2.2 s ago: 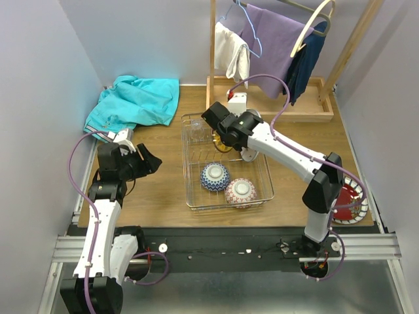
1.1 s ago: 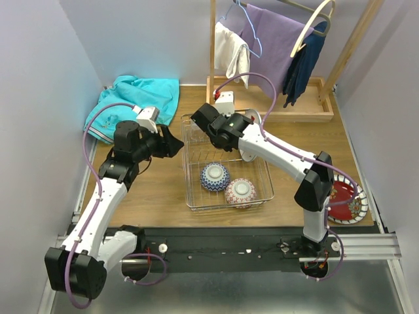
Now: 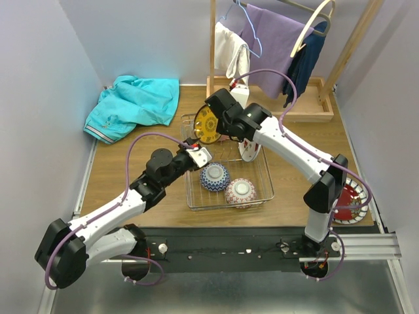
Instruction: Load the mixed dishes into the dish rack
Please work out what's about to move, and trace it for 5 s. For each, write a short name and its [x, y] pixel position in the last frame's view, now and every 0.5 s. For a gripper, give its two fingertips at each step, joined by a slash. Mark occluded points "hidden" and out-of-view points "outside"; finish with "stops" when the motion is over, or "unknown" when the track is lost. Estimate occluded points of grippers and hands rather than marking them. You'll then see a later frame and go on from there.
yellow patterned plate: [208, 124] [203, 124] [199, 126] [201, 119] [209, 121] [212, 130] [212, 134] [214, 134] [210, 140] [210, 144] [209, 145]
robot's left gripper: [201, 139]/[209, 150] [208, 143]/[213, 152] [208, 143]/[208, 143] [207, 137]/[207, 137] [219, 121]/[219, 121] [210, 119]/[210, 119] [215, 123]/[215, 123] [212, 121]/[212, 121] [209, 134]/[209, 134] [207, 131]/[217, 125] [197, 107]/[210, 103]
robot's right gripper: [225, 127]/[225, 127] [219, 129]/[219, 129] [216, 130]/[217, 131] [226, 113]/[249, 115] [236, 111]/[260, 111] [237, 111]/[262, 109] [235, 115]/[259, 113] [233, 117]/[257, 115] [233, 122]/[256, 118] [260, 140]/[283, 132] [312, 167]/[336, 161]

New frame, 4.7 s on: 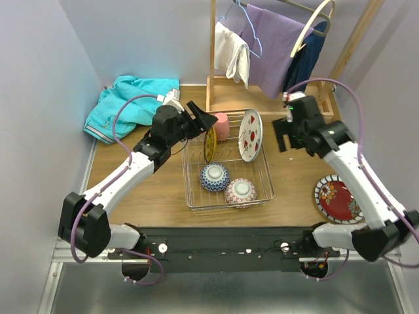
red floral plate: [340, 200] [340, 200] [340, 200] [340, 200] [333, 197] [325, 190] [337, 165] [325, 139] [298, 132] [285, 132] [259, 128]
white plate with blue stripes: [341, 200] [341, 200] [341, 200] [341, 200] [336, 198] [326, 198] stops
robot's left gripper: [205, 124]/[216, 117] [193, 107]/[207, 106] [197, 113]/[210, 115] [200, 116]/[212, 119] [200, 118]/[213, 121] [200, 122]/[213, 124] [212, 123]/[221, 127] [222, 128]/[229, 134] [252, 117]/[257, 127] [264, 123]/[268, 130] [258, 125]/[258, 125]
robot's right gripper: [284, 143]/[308, 136] [327, 183]/[351, 182] [346, 195]/[366, 198] [348, 198]/[366, 202] [344, 200]/[356, 203] [342, 194]/[342, 194] [361, 165]/[361, 165] [350, 138]/[350, 138] [321, 126]/[321, 126] [308, 125]/[308, 125] [302, 128]/[306, 127]

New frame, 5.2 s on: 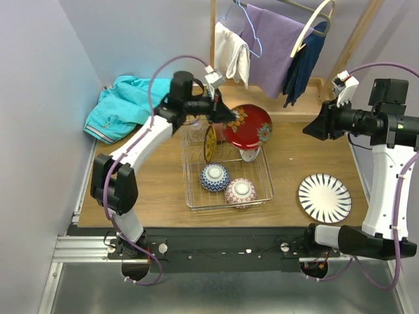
red floral plate: [247, 127] [202, 135] [186, 131] [192, 133] [193, 120] [194, 105] [200, 111] [204, 114] [203, 113] [197, 107] [197, 102]
robot's left gripper: [237, 117]/[237, 117] [195, 125]/[195, 125] [178, 122]/[178, 122] [186, 126]/[186, 126] [188, 96]/[188, 96] [189, 103]/[189, 103] [188, 109]/[188, 109] [189, 112]/[189, 112] [187, 115]/[187, 115] [177, 89]/[186, 105] [126, 96]/[126, 96]
robot's right gripper: [304, 129]/[310, 126] [299, 134]/[305, 133] [297, 131]/[303, 131] [296, 137]/[303, 137] [292, 136]/[303, 135] [234, 131]/[245, 112] [205, 146]/[213, 121] [206, 123]/[216, 107] [207, 120]/[207, 120] [208, 118]/[208, 118] [216, 107]/[216, 107]

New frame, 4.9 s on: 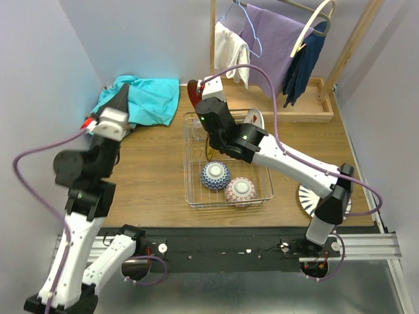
red floral plate: [196, 98] [201, 115] [198, 116] [205, 124] [209, 126] hidden hidden hidden hidden hidden hidden
wire dish rack: [227, 159] [227, 159] [227, 159] [234, 158] stops
robot's left gripper: [130, 82]/[130, 82] [159, 147]/[159, 147] [178, 176]/[178, 176] [193, 180]/[193, 180] [196, 180]/[196, 180] [184, 173]/[184, 173] [181, 178]/[181, 178] [181, 180]/[181, 180] [180, 180]/[180, 180] [180, 182]/[180, 182] [182, 177]/[182, 178]
robot's right gripper: [215, 107]/[215, 107] [218, 124]/[218, 124] [214, 126]/[214, 126] [221, 134]/[221, 134] [227, 132]/[227, 132] [221, 135]/[221, 135] [221, 136]/[221, 136] [220, 132]/[220, 132] [220, 137]/[220, 137] [214, 143]/[223, 142] [226, 129]/[251, 126]

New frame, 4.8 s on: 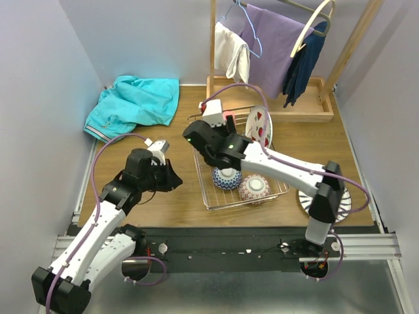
white plate with blue stripes: [325, 198] [325, 198] [325, 198] [325, 198] [323, 196] [321, 190] [321, 173] [327, 156] [326, 157] [320, 160] [313, 158]
robot's left gripper: [181, 180]/[181, 180] [179, 153]/[184, 155] [192, 145]/[200, 150] [194, 142]/[201, 148] [189, 148]/[195, 156] [203, 138]/[210, 146] [253, 125]/[257, 138] [287, 125]/[288, 139] [305, 129]/[305, 140] [307, 134]/[307, 134] [301, 139]/[301, 139]
robot's right gripper: [212, 134]/[231, 130] [316, 143]/[340, 145] [343, 182]/[360, 185] [342, 187]/[354, 186] [341, 192]/[344, 191] [348, 172]/[348, 172] [344, 158]/[344, 158] [353, 137]/[353, 137] [351, 136]/[351, 136] [341, 139]/[350, 132] [329, 136]/[342, 124]

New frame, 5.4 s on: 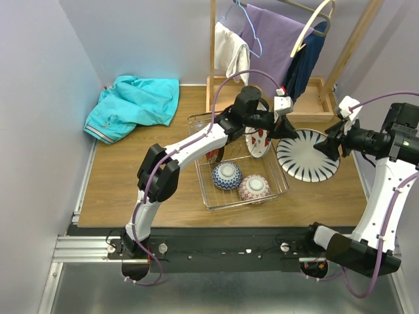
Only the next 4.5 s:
white plate with blue stripes: [308, 156] [305, 150] [304, 143] [293, 119] [234, 123] [240, 99] [246, 103] [251, 118] [251, 129] [250, 137]
robot's left gripper: [296, 134]/[296, 134] [293, 129]/[293, 129] [288, 113]/[291, 121] [201, 63]/[220, 74] [178, 95]/[192, 101] [162, 105]/[173, 108] [157, 118]/[168, 121] [160, 126]/[171, 128] [162, 128]/[173, 131] [163, 131]/[174, 134]
robot's right gripper: [314, 144]/[325, 131] [316, 144]/[325, 133] [318, 137]/[319, 136] [309, 114]/[310, 113] [247, 117]/[248, 116] [251, 99]/[253, 98] [256, 104]/[258, 104] [258, 112]/[260, 112] [257, 124]/[259, 123] [254, 134]/[256, 133]

